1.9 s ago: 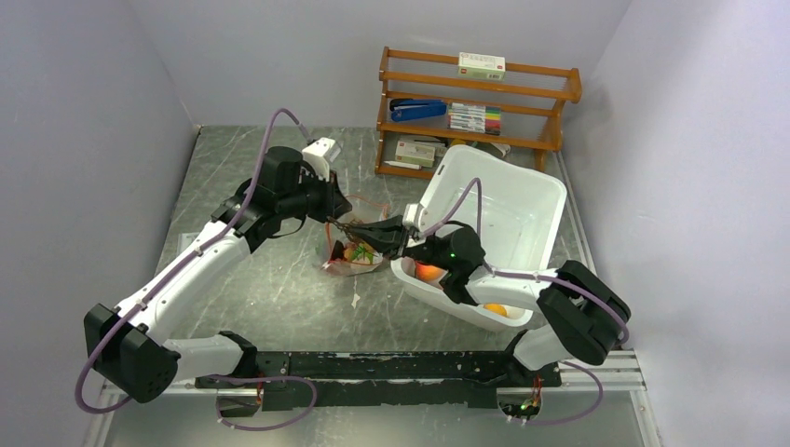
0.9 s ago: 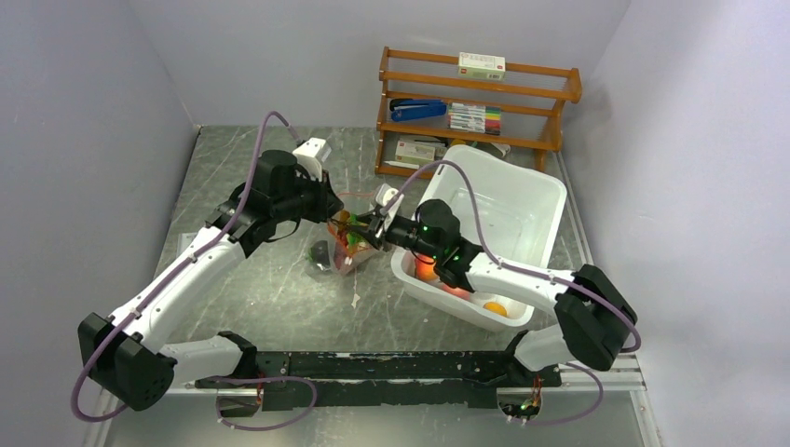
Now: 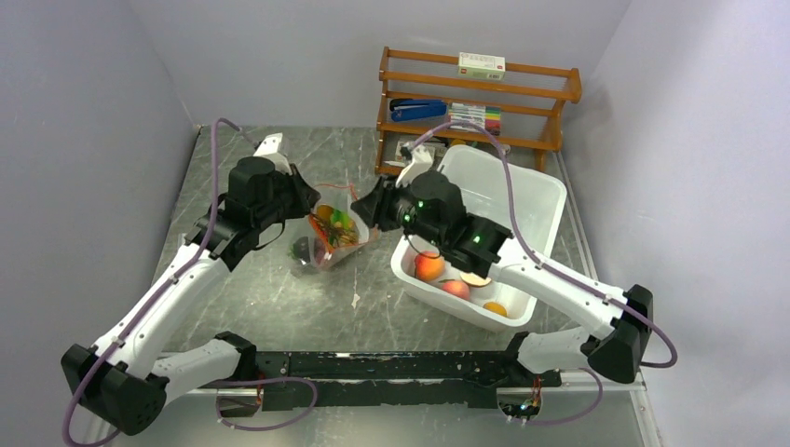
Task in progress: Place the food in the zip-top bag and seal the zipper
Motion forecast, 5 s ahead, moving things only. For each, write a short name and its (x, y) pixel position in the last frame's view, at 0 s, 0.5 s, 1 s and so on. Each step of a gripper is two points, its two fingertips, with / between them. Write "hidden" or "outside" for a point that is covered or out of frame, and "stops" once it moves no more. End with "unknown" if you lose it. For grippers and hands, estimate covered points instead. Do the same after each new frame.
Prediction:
clear zip-top bag with food: (331, 231) (326, 232) (321, 233) (327, 233) (333, 232) (335, 249) (337, 266) (339, 265) (342, 265) (341, 268) (336, 275)
robot's left gripper: (317, 194)/(319, 193) (310, 198)/(312, 197) (306, 196)/(308, 195) (299, 200)/(302, 197) (285, 192)/(313, 197) (315, 224)/(325, 263) (332, 228)/(333, 267) (341, 223)/(342, 260) (339, 215)/(340, 252) (343, 220)/(342, 248) (341, 243)/(341, 246)
robot's right gripper: (352, 205)/(361, 204) (321, 269)/(344, 260) (313, 267)/(331, 262) (319, 253)/(321, 252) (334, 237)/(335, 235) (346, 249)/(345, 246) (341, 251)/(339, 248) (348, 251)/(346, 248) (348, 250)/(346, 247) (344, 249)/(342, 246) (357, 262)/(354, 250)

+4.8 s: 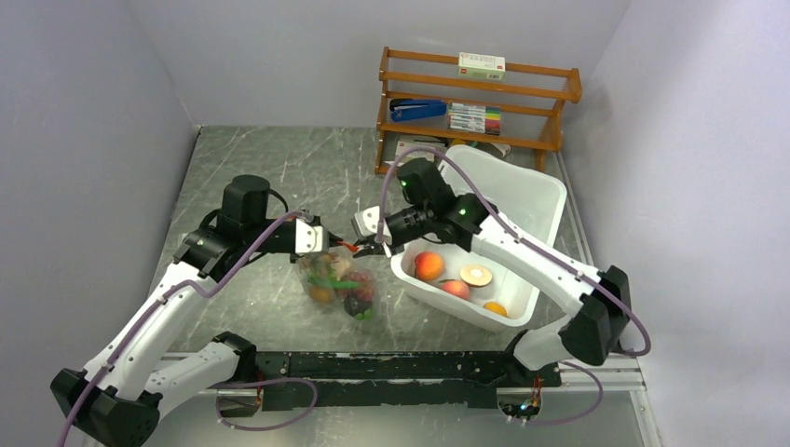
robot's left gripper: (343, 240)/(343, 243) (338, 239)/(339, 242) (337, 239)/(337, 242) (337, 242)/(337, 245) (337, 242)/(338, 245) (340, 223)/(342, 253) (344, 227)/(345, 246) (347, 231)/(348, 244) (346, 241)/(346, 245) (343, 239)/(343, 243) (338, 244)/(339, 247)
robot's right gripper: (353, 257)/(351, 251) (367, 275)/(372, 254) (354, 260)/(363, 236) (350, 257)/(357, 235) (352, 252)/(353, 250) (344, 244)/(345, 241) (340, 243)/(341, 241) (337, 246)/(337, 244) (340, 249)/(340, 247) (345, 249)/(345, 247) (355, 251)/(355, 248)

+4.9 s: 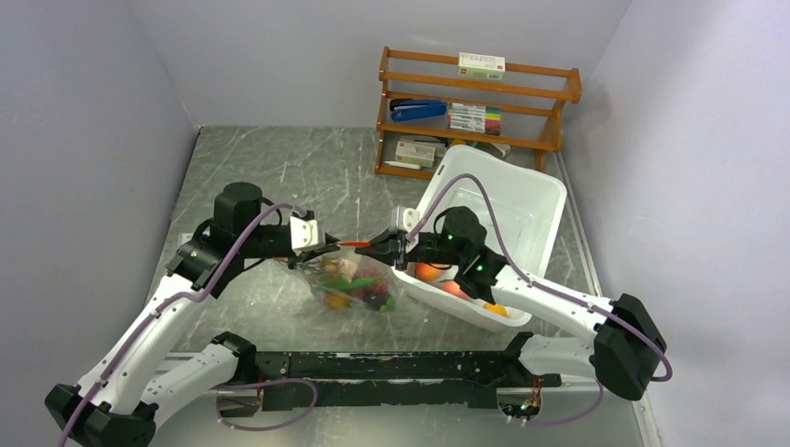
clear zip-top bag with food: (344, 275) (341, 274) (337, 273) (336, 271) (341, 258) (353, 248) (354, 244) (351, 242) (347, 231) (328, 174) (310, 210)
robot's left gripper: (339, 242)/(339, 246) (338, 244)/(338, 248) (337, 243)/(337, 247) (327, 242)/(327, 245) (313, 235)/(314, 239) (303, 241)/(304, 245) (298, 241)/(299, 245) (296, 241)/(297, 245) (293, 218)/(295, 222) (259, 143)/(262, 146) (266, 210)/(269, 213)
robot's right gripper: (355, 249)/(355, 248) (345, 257)/(345, 241) (342, 245)/(342, 243) (350, 230)/(351, 228) (366, 210)/(366, 208) (383, 196)/(384, 195) (387, 190)/(388, 189) (387, 194)/(388, 193) (383, 185)/(384, 183) (362, 134)/(363, 133) (343, 213)/(344, 209)

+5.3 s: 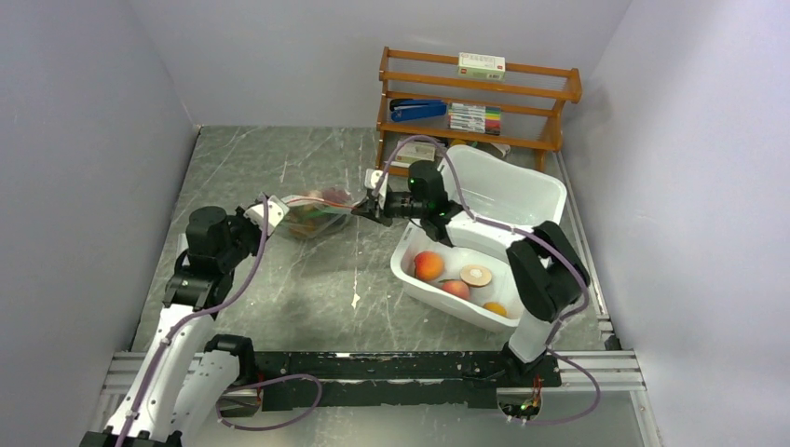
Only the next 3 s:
clear zip-top bag with food: (312, 214) (320, 222) (318, 223) (311, 215) (303, 185) (300, 173) (300, 172)
robot's left gripper: (266, 217)/(268, 219) (271, 237)/(278, 243) (265, 226)/(286, 247) (252, 202)/(290, 223) (241, 193)/(282, 201) (244, 202)/(283, 203) (244, 203)/(283, 205)
robot's right gripper: (351, 212)/(351, 210) (360, 239)/(360, 229) (368, 258)/(362, 239) (369, 242)/(377, 202) (394, 183)/(427, 177) (413, 179)/(449, 179) (418, 174)/(454, 177)

